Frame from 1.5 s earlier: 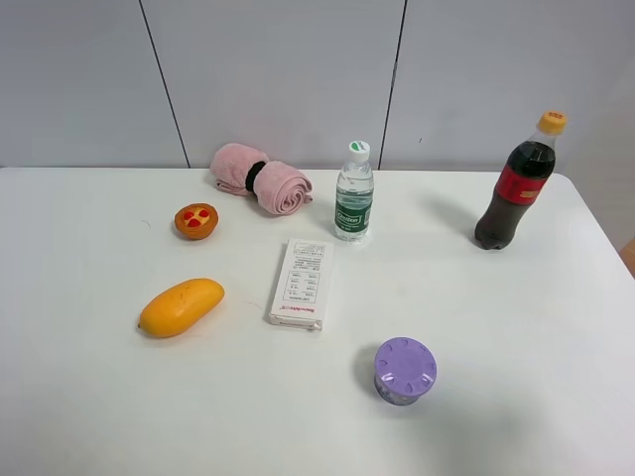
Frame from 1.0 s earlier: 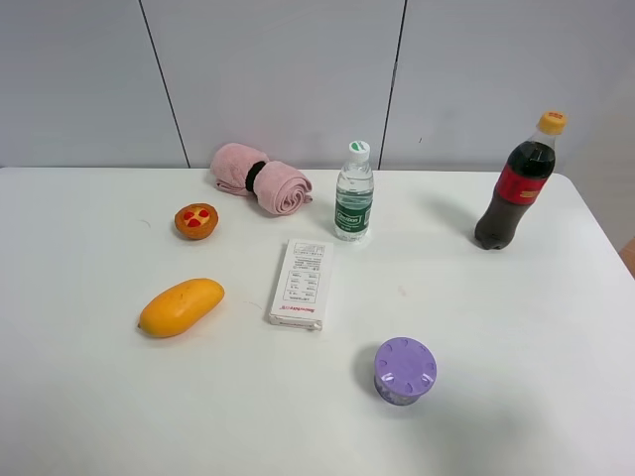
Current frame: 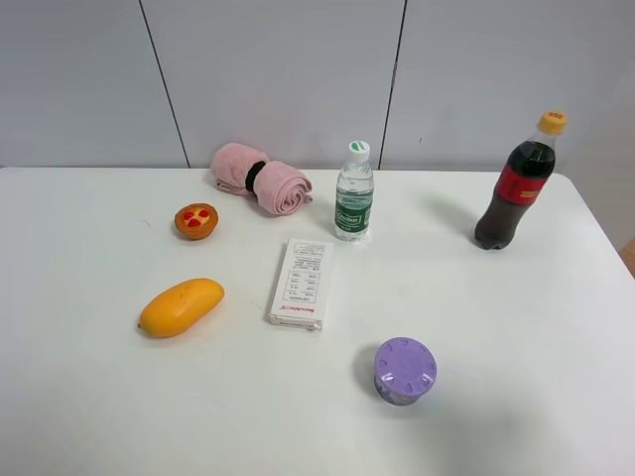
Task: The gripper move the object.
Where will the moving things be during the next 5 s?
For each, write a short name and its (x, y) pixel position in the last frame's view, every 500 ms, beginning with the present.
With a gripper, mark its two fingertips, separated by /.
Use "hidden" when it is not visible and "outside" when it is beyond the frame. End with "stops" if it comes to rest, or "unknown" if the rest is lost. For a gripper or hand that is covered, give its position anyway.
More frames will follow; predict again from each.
black robot gripper: outside outside outside (509, 68)/(595, 76) (301, 116)/(378, 101) (206, 268)/(234, 245) (200, 288)/(219, 257) (198, 302)/(210, 263) (197, 316)/(202, 274) (195, 328)/(194, 285) (193, 331)/(190, 289)

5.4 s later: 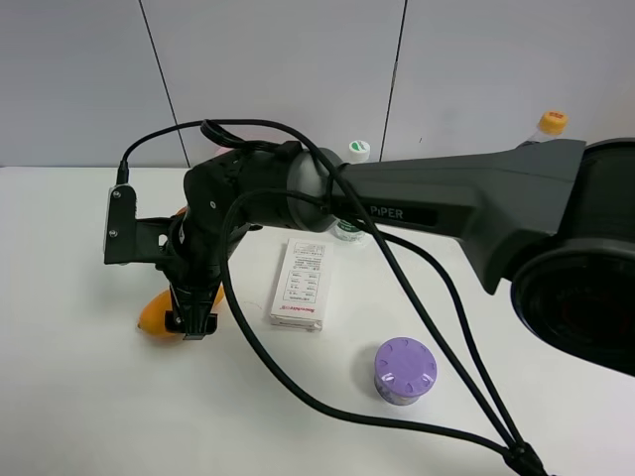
orange mango: (181, 307) (181, 307) (181, 307) (181, 307) (181, 307) (181, 307) (181, 307) (182, 308) (183, 310) (187, 297) (195, 270)
black robot gripper: (192, 337)/(188, 293) (175, 340)/(182, 294) (162, 343)/(177, 295) (174, 340)/(180, 293) (174, 343)/(179, 294) (172, 347)/(179, 295) (167, 345)/(177, 295) (177, 338)/(177, 295) (178, 337)/(178, 297) (174, 322)/(183, 282) (165, 292)/(191, 253)

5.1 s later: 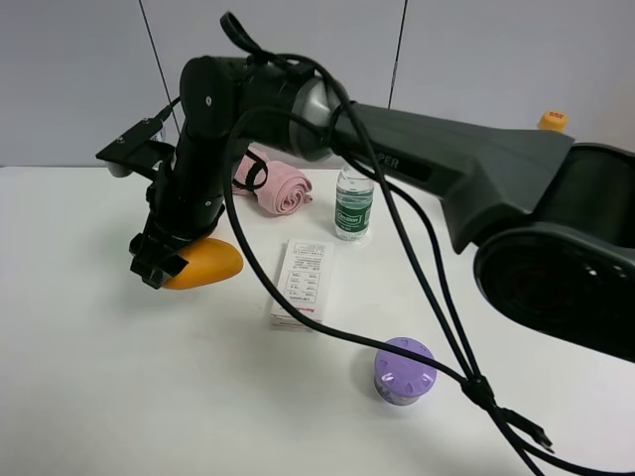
orange mango: (196, 264) (232, 210) (279, 172) (413, 216) (480, 281) (457, 281) (434, 280) (414, 279) stops
black robot gripper: (163, 285)/(193, 246) (189, 232)/(227, 193) (230, 194)/(271, 154) (360, 234)/(405, 196) (429, 292)/(472, 258) (416, 292)/(452, 260) (403, 292)/(432, 262) (391, 292)/(415, 264) (393, 296)/(416, 264) (390, 300)/(416, 257) (424, 268)/(455, 235)

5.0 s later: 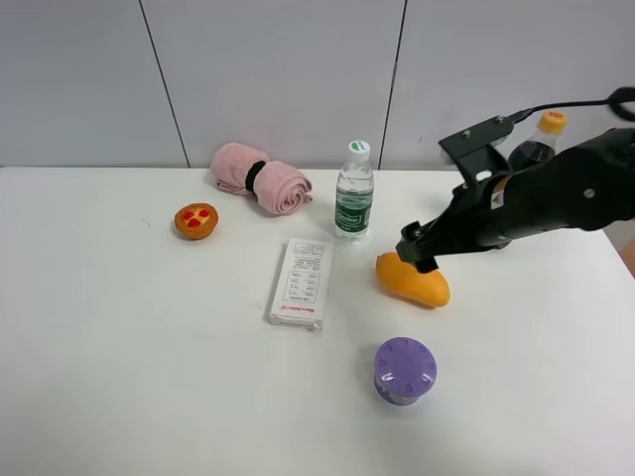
black robot gripper: (423, 272)/(451, 238) (436, 228)/(496, 204) (515, 144)/(585, 137) outside outside outside outside outside outside outside outside

